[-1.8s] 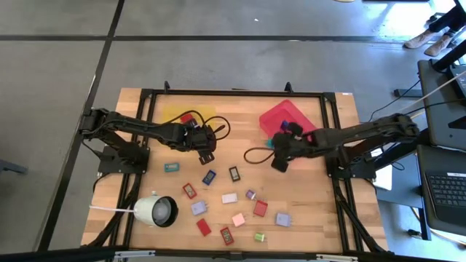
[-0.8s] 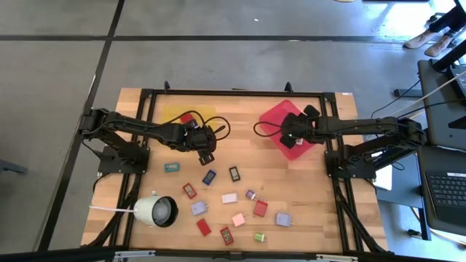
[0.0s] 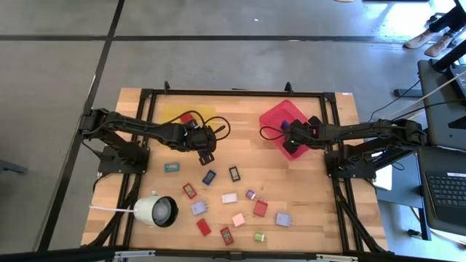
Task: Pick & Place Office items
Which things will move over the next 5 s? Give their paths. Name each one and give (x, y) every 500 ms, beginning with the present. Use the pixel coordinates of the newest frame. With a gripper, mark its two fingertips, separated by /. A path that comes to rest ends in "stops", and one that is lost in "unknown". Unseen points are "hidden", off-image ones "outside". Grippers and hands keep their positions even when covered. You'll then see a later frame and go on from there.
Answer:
robot's left gripper: (205, 137)/(209, 145) (205, 137)/(209, 145) (205, 137)/(209, 145) (205, 137)/(209, 145) (205, 137)/(209, 145) (205, 137)/(209, 145) (206, 136)/(211, 145) (217, 135)/(222, 143) (227, 132)/(232, 140) (223, 141)/(228, 149) (221, 143)/(226, 151)
robot's right gripper: (293, 134)/(298, 129) (291, 133)/(296, 128) (290, 133)/(297, 128) (290, 133)/(296, 128) (281, 129)/(287, 122) (272, 136)/(277, 128) (262, 155)/(266, 146) (259, 179)/(261, 166) (258, 196)/(256, 182) (248, 195)/(250, 183) (249, 198)/(252, 186)

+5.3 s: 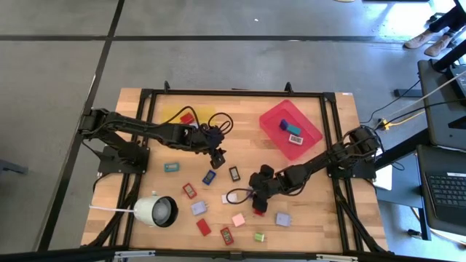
small purple charger: (250, 194) (250, 180) (250, 165) (258, 142) (255, 135) (253, 129) (250, 125) (248, 124) (248, 123) (248, 123) (244, 121)
robot's left gripper: (221, 143)/(225, 151) (221, 143)/(225, 151) (232, 148)/(235, 155) (247, 136)/(250, 143) (246, 129)/(251, 135) (247, 122)/(251, 128) (247, 123)/(252, 128) (246, 122)/(251, 128) (246, 121)/(250, 125) stops
robot's right gripper: (250, 196)/(253, 185) (251, 191)/(252, 184) (249, 171)/(251, 164) (255, 145)/(257, 138) (252, 136)/(254, 129) (250, 131)/(252, 123) (247, 129)/(250, 121) (245, 127)/(248, 119) (245, 127)/(248, 119) (245, 127)/(248, 119) (250, 126)/(255, 112)

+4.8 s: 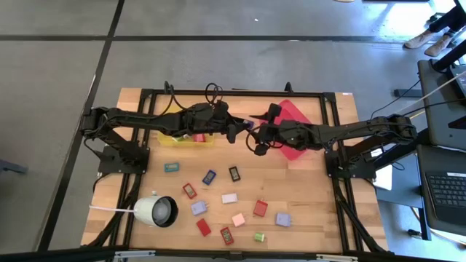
small purple charger: (248, 124) (238, 116) (206, 111) hidden hidden hidden hidden hidden (185, 127) stops
robot's left gripper: (247, 121)/(250, 125) (236, 113)/(240, 117) (197, 113)/(202, 117) (183, 123)/(188, 126) (180, 127)/(185, 131) (180, 127)/(185, 131) (186, 122)/(192, 128) (212, 134)/(217, 141) (219, 154)/(222, 162) (209, 166)/(214, 172) (208, 172)/(214, 178)
robot's right gripper: (245, 129)/(249, 116) (257, 130)/(262, 117) (260, 139)/(264, 126) stops

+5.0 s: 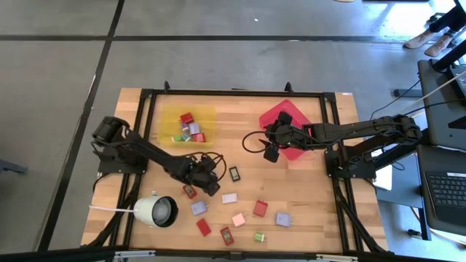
blue rectangular eraser: hidden hidden hidden hidden hidden (235, 146) (238, 146) (243, 145) (247, 142) (249, 136) (252, 131)
robot's left gripper: (208, 172)/(214, 178) (208, 170)/(215, 179) (207, 172)/(214, 182) (208, 175)/(213, 181) (228, 167)/(232, 175) (233, 146)/(236, 153) (235, 138)/(238, 145) (240, 139)/(243, 146) (245, 137)/(248, 144) (245, 134)/(249, 141) (240, 128)/(246, 138)
robot's right gripper: (259, 140)/(264, 128) (259, 140)/(264, 128) (259, 140)/(264, 128) (259, 140)/(264, 128) (259, 140)/(264, 128) (255, 138)/(261, 128) (250, 142)/(256, 134) (245, 146)/(249, 138) (245, 143)/(247, 138) (246, 140)/(247, 138) (253, 131)/(255, 129)

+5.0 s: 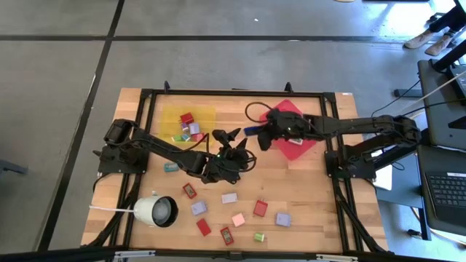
blue rectangular eraser: (252, 131) (270, 123) hidden hidden hidden hidden hidden hidden hidden (280, 130) (280, 130)
robot's left gripper: (240, 128)/(246, 138) (236, 130)/(242, 139) (235, 134)/(241, 144) (235, 135)/(241, 144) (236, 136)/(241, 145) (223, 152)/(225, 162) (194, 177)/(190, 187) (193, 186)/(187, 194) (195, 191)/(188, 200) (196, 182)/(190, 191) (195, 180)/(193, 191)
robot's right gripper: (253, 131)/(255, 129) (275, 116)/(278, 114) (281, 126)/(284, 124) (283, 133)/(285, 131) (278, 133)/(283, 129) (270, 128)/(276, 120) (264, 122)/(270, 113) stops

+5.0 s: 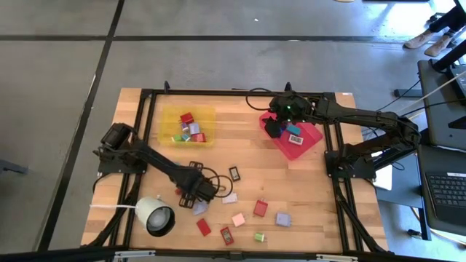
red rectangular eraser: (182, 190) (182, 189) (182, 189) (182, 188) hidden (220, 139) (237, 149) (245, 160) (245, 164) (246, 161) (248, 157)
robot's left gripper: (195, 180)/(193, 191) (182, 179)/(187, 188) (182, 183)/(187, 191) (185, 183)/(186, 185) (213, 164)/(214, 166) (220, 136)/(222, 138) (241, 149)/(243, 152) (247, 158)/(247, 161) (246, 163)/(247, 167) (247, 154)/(248, 157) (251, 150)/(251, 154)
robot's right gripper: (262, 120)/(268, 111) (262, 120)/(268, 111) (262, 120)/(268, 112) (262, 120)/(268, 112) (262, 120)/(268, 112) (250, 128)/(252, 117) (249, 146)/(247, 134) (250, 161)/(247, 148) (251, 165)/(248, 153) (250, 166)/(247, 154) (248, 159)/(246, 147)

